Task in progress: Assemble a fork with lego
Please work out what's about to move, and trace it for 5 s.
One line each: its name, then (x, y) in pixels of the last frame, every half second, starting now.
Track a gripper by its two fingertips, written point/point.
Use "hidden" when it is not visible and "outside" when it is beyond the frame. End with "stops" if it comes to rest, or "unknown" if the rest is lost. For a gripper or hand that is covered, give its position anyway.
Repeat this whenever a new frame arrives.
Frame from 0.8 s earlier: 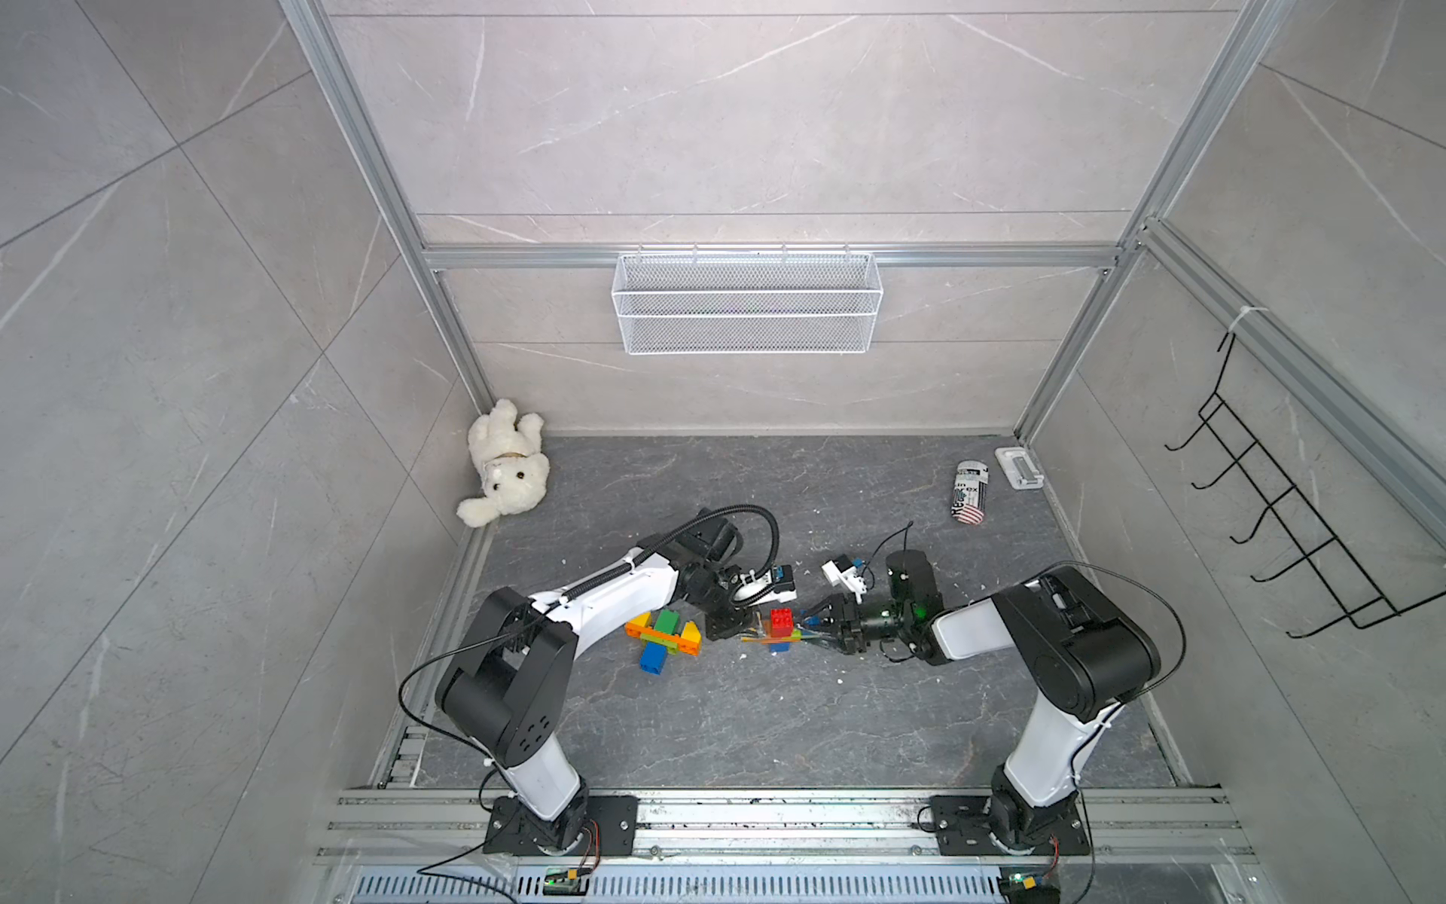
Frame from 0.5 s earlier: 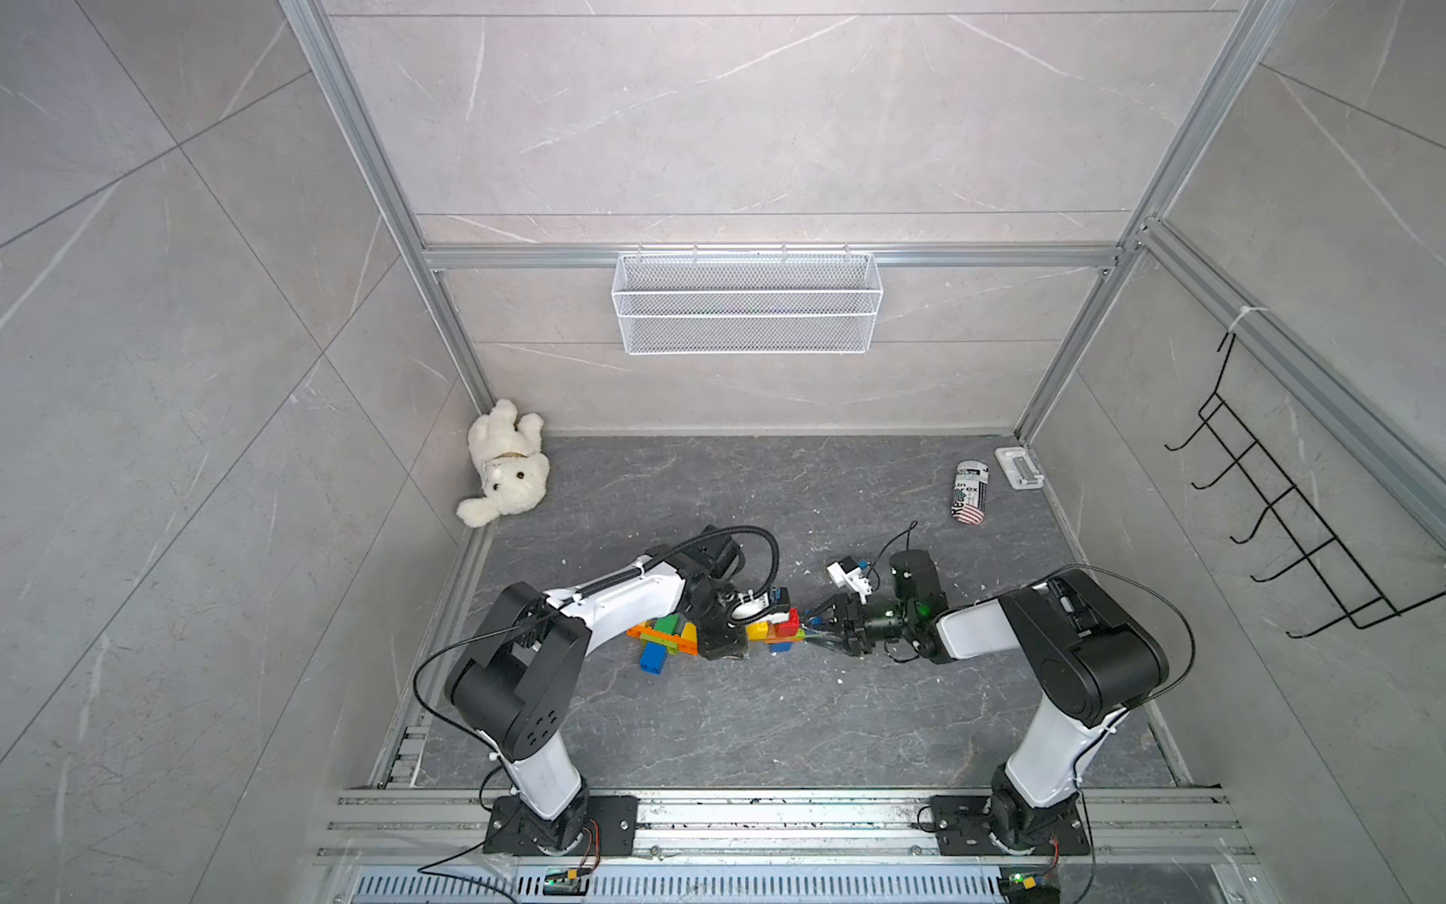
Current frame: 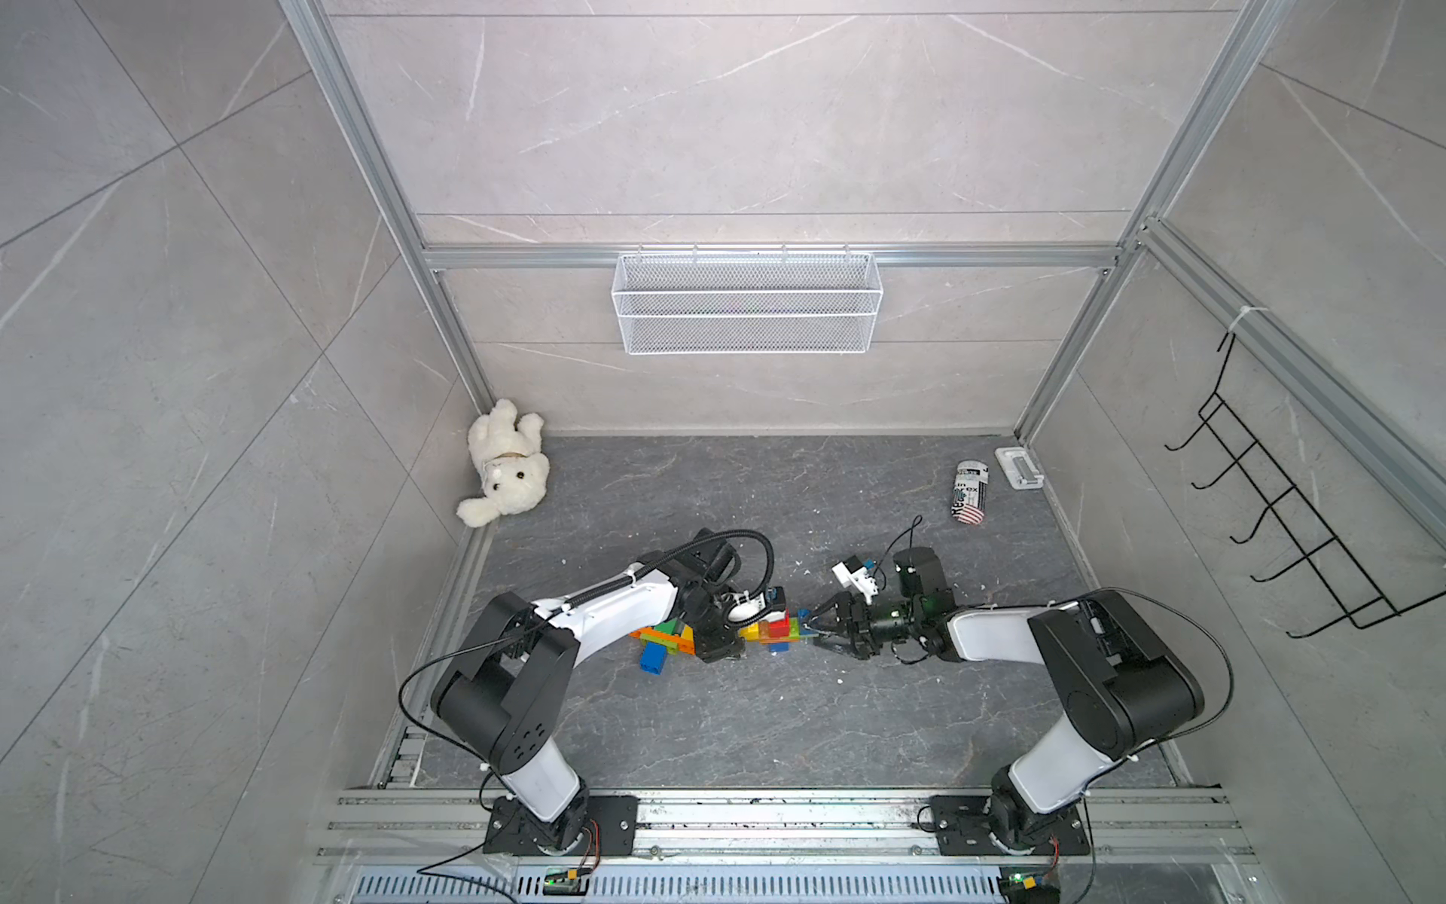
robot's left gripper: (738, 626)/(743, 658) (716, 614)/(726, 649) (657, 575)/(694, 609) (647, 570)/(689, 598) (647, 576)/(686, 601) (645, 579)/(684, 604) (640, 577)/(680, 601) (593, 561)/(646, 572) (557, 585)/(610, 580) (545, 576)/(599, 569) (545, 574)/(599, 566)
robot's right gripper: (801, 624)/(814, 641) (812, 625)/(832, 633) (785, 628)/(806, 597) (780, 638)/(793, 599) (780, 638)/(786, 615) (775, 637)/(781, 622) (768, 636)/(775, 627) (796, 607)/(819, 593) (888, 573)/(941, 566) (911, 572)/(967, 572) (919, 554)/(974, 557)

